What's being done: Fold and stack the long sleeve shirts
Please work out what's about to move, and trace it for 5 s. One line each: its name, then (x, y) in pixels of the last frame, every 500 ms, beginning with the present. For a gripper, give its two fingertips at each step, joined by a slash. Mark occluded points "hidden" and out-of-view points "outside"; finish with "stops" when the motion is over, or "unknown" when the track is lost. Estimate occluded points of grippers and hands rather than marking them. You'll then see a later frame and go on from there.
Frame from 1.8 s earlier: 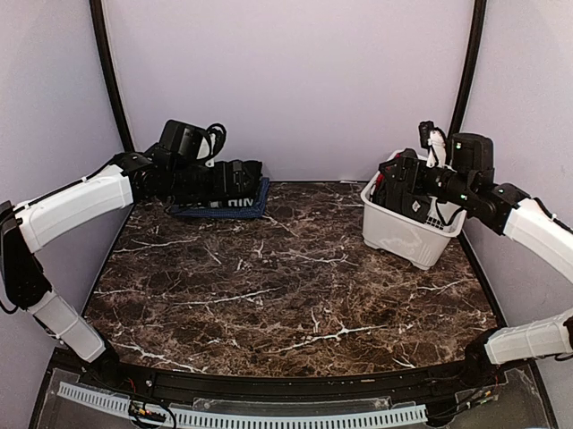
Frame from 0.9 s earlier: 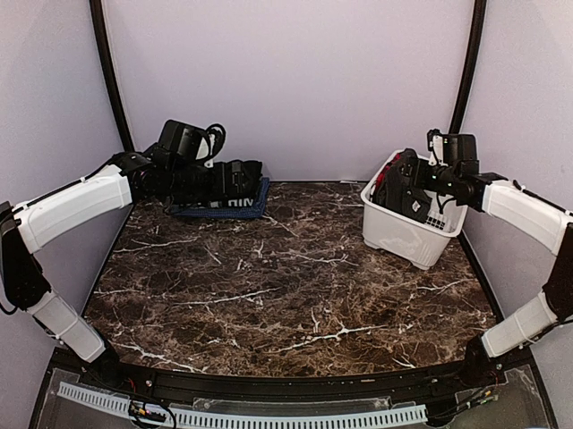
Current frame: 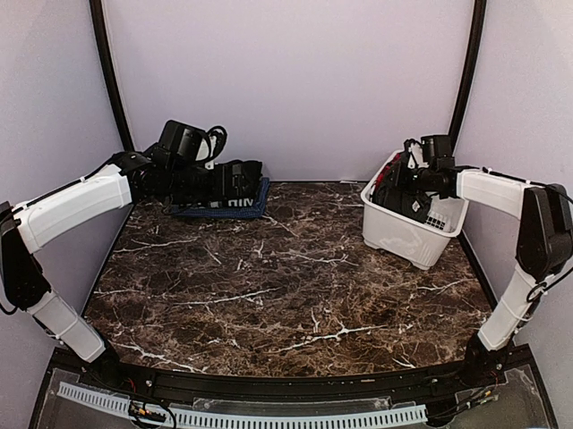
dark pinstriped shirt: (400, 192) (400, 193) (391, 171) (348, 147) (302, 137) (294, 147) (291, 198) (297, 263) (297, 263) (297, 263) (264, 246)
robot's left gripper: (219, 189)/(252, 185) (220, 190)/(252, 185) (220, 190)/(252, 186) (221, 191)/(254, 186) (234, 191)/(256, 188) (239, 184)/(251, 188) (207, 184)/(232, 183) (207, 200)/(236, 198) (223, 250)/(250, 245) (244, 270)/(264, 262) (244, 256)/(245, 255)
robot's right gripper: (384, 179)/(392, 182) (385, 183)/(389, 184) (389, 165)/(389, 165) (348, 93)/(348, 93) (311, 73)/(311, 73) (292, 81)/(292, 81) (287, 166)/(287, 166) (300, 225)/(330, 220) (311, 229)/(346, 220) (341, 212)/(375, 209) (346, 202)/(376, 201)

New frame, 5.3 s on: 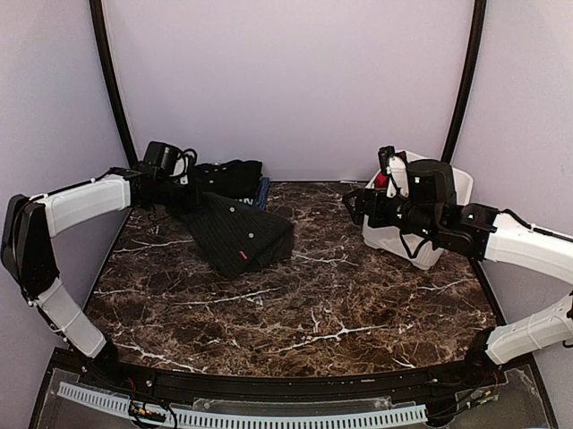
dark pinstriped shirt: (239, 234) (247, 257) (256, 279) (264, 302) (260, 310) (259, 307) (259, 307) (263, 309) (266, 319) stops
robot's left gripper: (207, 203)/(208, 202) (243, 188)/(243, 188) (265, 287)/(269, 289) (246, 249)/(252, 249) (232, 265)/(247, 262) (199, 277)/(222, 275) (204, 295)/(208, 294) (226, 286)/(226, 286) (233, 345)/(234, 346) (225, 286)/(240, 285) (217, 277)/(233, 274)
robot's right gripper: (344, 197)/(374, 196) (330, 194)/(360, 193) (320, 209)/(348, 206) (301, 248)/(324, 242) (291, 270)/(311, 263) (291, 273)/(305, 269) (293, 267)/(293, 267) (293, 257)/(293, 257) (329, 342)/(329, 342) (320, 294)/(339, 282) (294, 276)/(312, 266)

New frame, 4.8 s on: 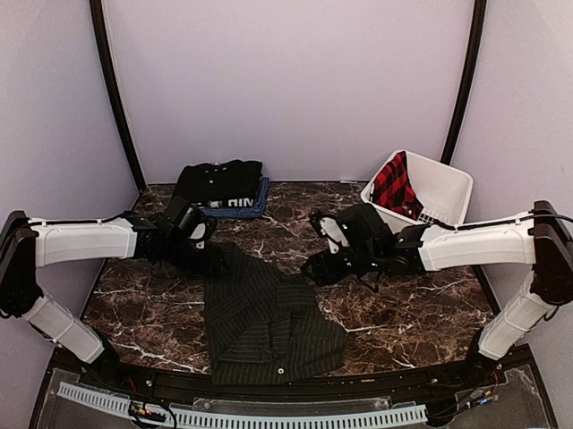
dark pinstriped shirt: (266, 322) (266, 322) (266, 322) (266, 321) (266, 316) (263, 290) (279, 268) (300, 249) (306, 241) (300, 247) (296, 253)
robot's left gripper: (214, 275)/(230, 272) (219, 287)/(236, 284) (203, 302)/(222, 298) (205, 318)/(218, 316) (206, 281)/(207, 281) (161, 196)/(161, 196) (124, 139)/(125, 139) (106, 111)/(107, 111) (97, 112)/(97, 112) (146, 159)/(146, 159) (185, 222)/(204, 216)
robot's right gripper: (301, 271)/(321, 261) (286, 286)/(303, 276) (275, 298)/(291, 285) (281, 299)/(285, 296) (293, 284)/(293, 284) (335, 221)/(335, 221) (403, 138)/(403, 138) (428, 95)/(428, 95) (429, 65)/(429, 65) (374, 101)/(374, 101) (338, 168)/(338, 168)

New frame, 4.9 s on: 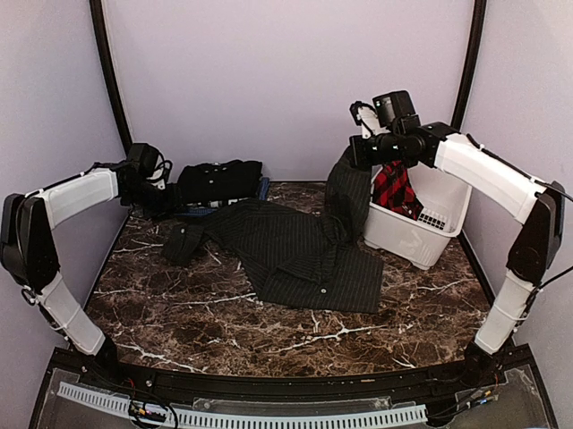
dark pinstriped shirt: (296, 252) (295, 256) (295, 256) (287, 270) (280, 281) (277, 283) (275, 284) (273, 284) (273, 284) (273, 284) (272, 273)
white laundry basket: (416, 211) (416, 211) (418, 212) (434, 215) (444, 217) stops
red and black plaid shirt: (396, 190) (396, 190) (397, 191) (408, 198) (415, 202) stops
robot's left gripper: (174, 216)/(188, 210) (243, 233)/(263, 231) (277, 254)/(294, 253) (264, 266)/(281, 266) (243, 284)/(259, 285) (234, 277)/(250, 278) (221, 223)/(239, 221) (232, 226)/(250, 225) (239, 231)/(247, 231) (243, 229)/(244, 229) (235, 214)/(235, 214)
robot's right gripper: (346, 155)/(346, 155) (327, 197)/(327, 197) (341, 189)/(341, 189) (368, 212)/(368, 212) (385, 213)/(385, 213) (350, 214)/(350, 214) (336, 257)/(348, 252) (305, 232)/(326, 223) (298, 242)/(308, 237) (305, 247)/(305, 246) (317, 230)/(317, 230)

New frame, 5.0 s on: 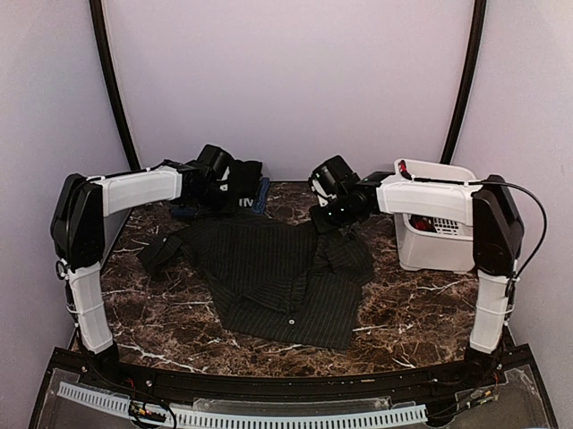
dark pinstriped shirt: (272, 272) (273, 266) (274, 277) (275, 288) (275, 289) (275, 289) (273, 285) (275, 268) (280, 255) stops
robot's left gripper: (231, 211)/(232, 211) (206, 223)/(206, 223) (203, 246)/(204, 246) (193, 280)/(199, 279) (199, 248)/(212, 246) (213, 268)/(224, 267) (226, 259)/(226, 259) (239, 208)/(239, 208) (247, 202)/(263, 198) (251, 249)/(267, 245) (248, 267)/(265, 264)
robot's right gripper: (320, 223)/(320, 223) (357, 209)/(357, 209) (362, 219)/(362, 219) (360, 274)/(370, 271) (313, 236)/(330, 230) (269, 261)/(283, 254) (273, 257)/(273, 257) (288, 222)/(288, 222) (302, 179)/(316, 175) (288, 216)/(305, 209) (297, 269)/(317, 263)

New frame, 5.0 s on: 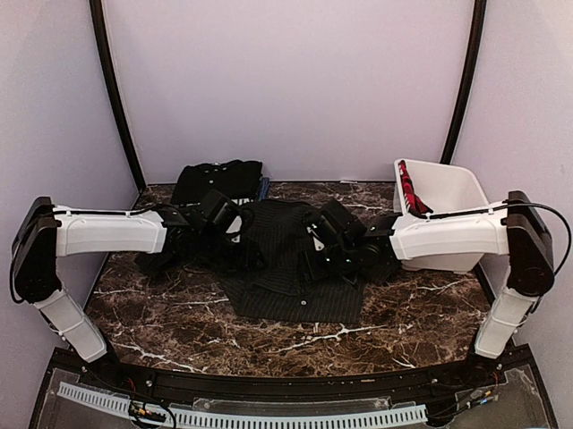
dark pinstriped shirt: (280, 258) (280, 258) (280, 258) (280, 258) (272, 271) (269, 277) (269, 277) (268, 277) (266, 280) (262, 298) (263, 306)
robot's left gripper: (250, 270)/(267, 267) (270, 299)/(288, 295) (279, 292)/(287, 289) (279, 294)/(280, 294) (219, 358)/(219, 358) (201, 349)/(211, 346) (222, 311)/(248, 311) (218, 313)/(245, 319) (212, 329)/(213, 329) (176, 356)/(180, 356) (162, 355)/(177, 357)
robot's right gripper: (298, 269)/(319, 264) (310, 278)/(329, 277) (328, 283)/(346, 282) (335, 277)/(351, 276) (324, 300)/(341, 295) (322, 335)/(343, 326) (321, 315)/(341, 308) (319, 314)/(336, 307) (329, 314)/(329, 314) (347, 360)/(347, 360) (343, 364)/(361, 358)

